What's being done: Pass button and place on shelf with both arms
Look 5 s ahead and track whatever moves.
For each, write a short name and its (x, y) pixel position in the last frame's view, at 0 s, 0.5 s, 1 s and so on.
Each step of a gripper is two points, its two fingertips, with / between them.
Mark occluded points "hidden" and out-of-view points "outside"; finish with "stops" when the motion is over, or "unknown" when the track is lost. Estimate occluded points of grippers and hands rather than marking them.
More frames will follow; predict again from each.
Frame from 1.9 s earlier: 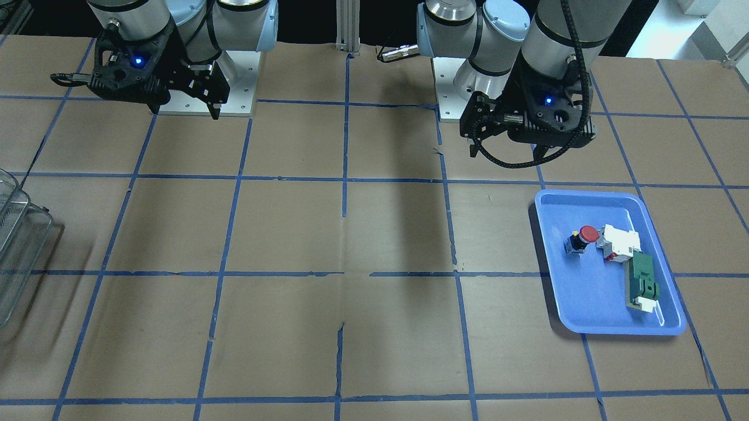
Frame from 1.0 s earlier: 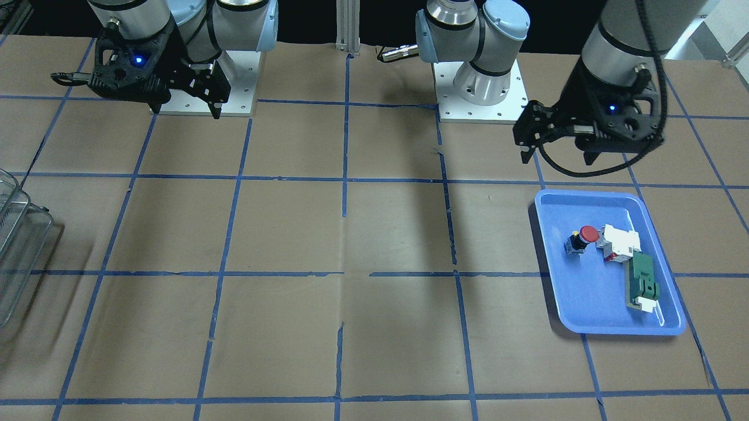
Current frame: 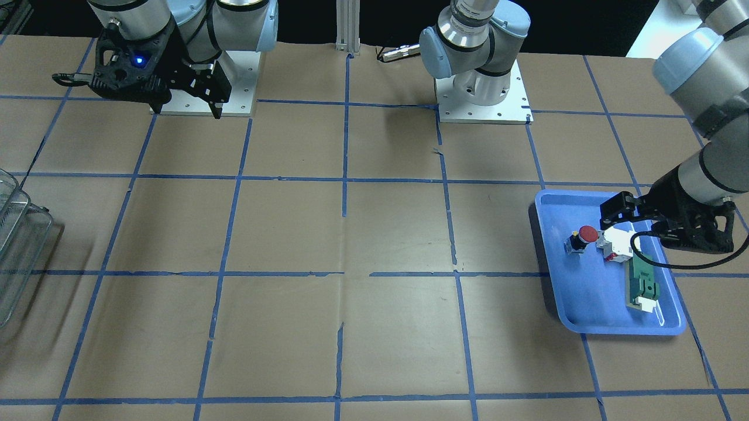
red push button: (582, 240) (582, 240) (582, 240) (582, 240) (582, 240) (582, 240) (557, 231) (458, 217) (371, 202) (324, 186) (283, 171)
robot's left gripper: (650, 231)/(603, 225) (625, 242)/(583, 236) (605, 242)/(566, 237) (597, 243)/(570, 240) (595, 241)/(573, 239) (593, 239)/(576, 237) (558, 232)/(543, 227) (457, 225)/(444, 215) (382, 204)/(371, 190) (334, 192)/(322, 176) (303, 175)/(289, 157)
robot's right gripper: (216, 115)/(163, 110) (215, 115)/(161, 109) (216, 116)/(162, 110) (216, 117)/(162, 111) (216, 117)/(162, 111) (214, 118)/(160, 113) (211, 119)/(157, 113) (206, 132)/(166, 124) (204, 140)/(186, 128) (193, 136)/(201, 117) (188, 159)/(208, 128)

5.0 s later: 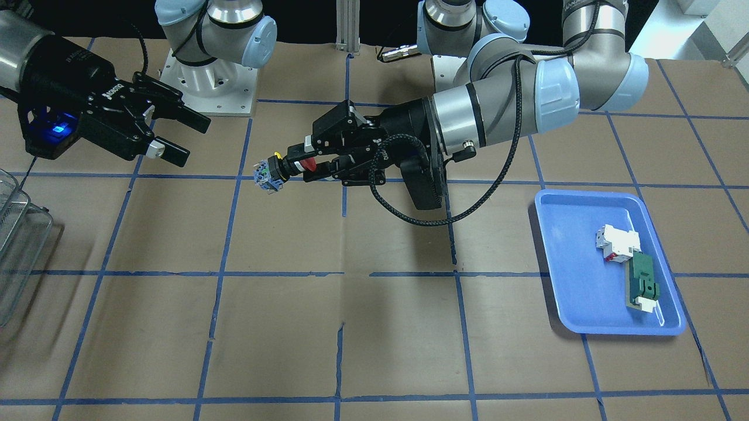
red push button: (283, 171) (276, 164) (268, 158) (267, 157) (267, 157) (267, 157) (267, 156) (267, 155) (267, 154) (258, 156) (246, 161)
robot's left gripper: (303, 175)/(289, 158) (290, 163)/(276, 146) (286, 161)/(271, 144) (285, 161)/(270, 143) (285, 161)/(270, 143) (285, 160)/(270, 142) (285, 160)/(270, 142) (285, 159)/(270, 141) (285, 160)/(270, 142) (286, 160)/(270, 141) (302, 166)/(270, 126)
robot's right gripper: (188, 158)/(208, 128) (197, 184)/(217, 151) (213, 186)/(232, 146) (242, 179)/(256, 136) (254, 180)/(266, 136) (253, 182)/(266, 137) (251, 182)/(265, 137) (256, 183)/(268, 141) (262, 178)/(271, 145) stops

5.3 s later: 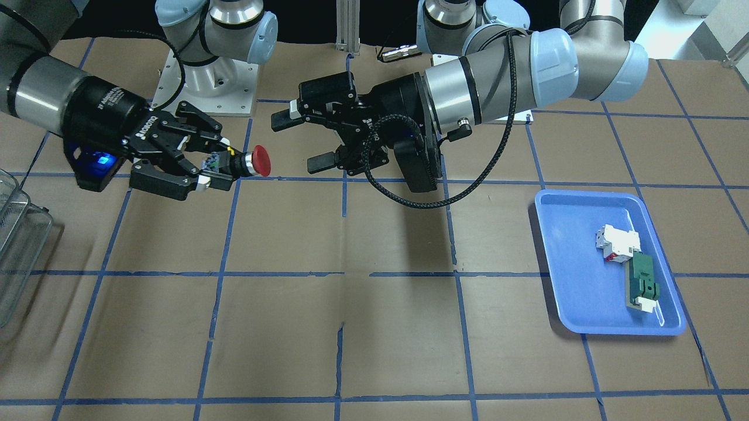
red push button: (239, 164) (165, 172) (91, 181) (23, 181) hidden hidden hidden hidden hidden hidden hidden
robot's left gripper: (306, 166)/(273, 126) (339, 183)/(296, 157) (405, 176)/(355, 169) (480, 178)/(426, 178) (514, 166)/(457, 160) (517, 160)/(461, 151) (528, 162)/(471, 153) (536, 160)/(478, 152) stops
robot's right gripper: (237, 183)/(247, 162) (184, 204)/(188, 191) (119, 200)/(107, 193) (19, 187)/outside outside outside outside outside outside (103, 113)/(41, 107) (173, 95)/(116, 87)

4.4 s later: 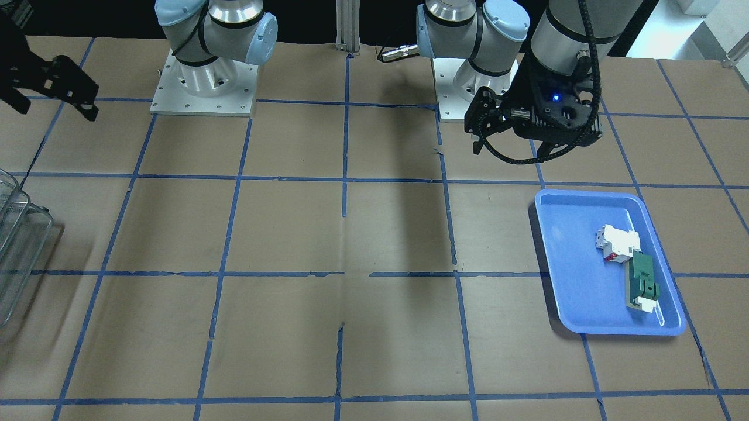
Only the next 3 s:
robot's right gripper: (92, 116)/(31, 109) (166, 97)/(109, 89) (198, 86)/(142, 79) (211, 82)/(155, 76) (215, 91)/(160, 86) (216, 106)/(161, 102) (217, 109)/(162, 104)

